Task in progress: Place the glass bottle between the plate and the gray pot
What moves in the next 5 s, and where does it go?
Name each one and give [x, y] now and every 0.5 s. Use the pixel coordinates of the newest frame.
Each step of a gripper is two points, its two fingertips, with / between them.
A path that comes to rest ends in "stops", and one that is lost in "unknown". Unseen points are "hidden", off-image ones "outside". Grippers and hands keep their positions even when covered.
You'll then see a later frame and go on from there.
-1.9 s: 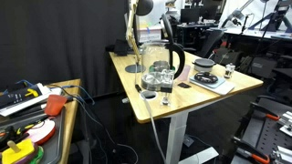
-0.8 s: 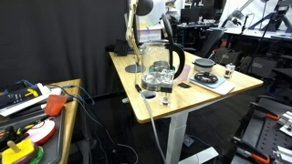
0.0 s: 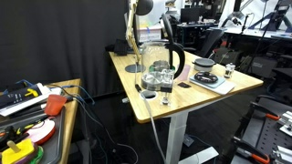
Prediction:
gripper: [234, 12]/[211, 17] [237, 16]/[213, 21] [239, 19]/[215, 23] [247, 36]/[225, 39] [247, 36]/[225, 39] [245, 41]/[224, 43] [242, 52]/[225, 51] [242, 53]/[225, 52] [240, 61]/[224, 60] [239, 67]/[225, 66] [236, 71]/[223, 70]

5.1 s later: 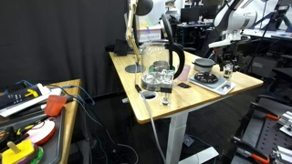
small glass bottle: [229, 71] [228, 67] [227, 64] [225, 51] [217, 48] [210, 48] [203, 49] [194, 50] [187, 54] [184, 58] [184, 60]
gripper: [234, 72]/[222, 71] [228, 71]/[222, 70] [231, 68]/[225, 67] [230, 54]/[224, 53] [220, 51]/[214, 50] [220, 52]/[214, 51] [214, 53]/[208, 52] [198, 53]/[192, 52] [190, 58]/[184, 57] [188, 64]/[183, 64] [188, 66]/[183, 66]

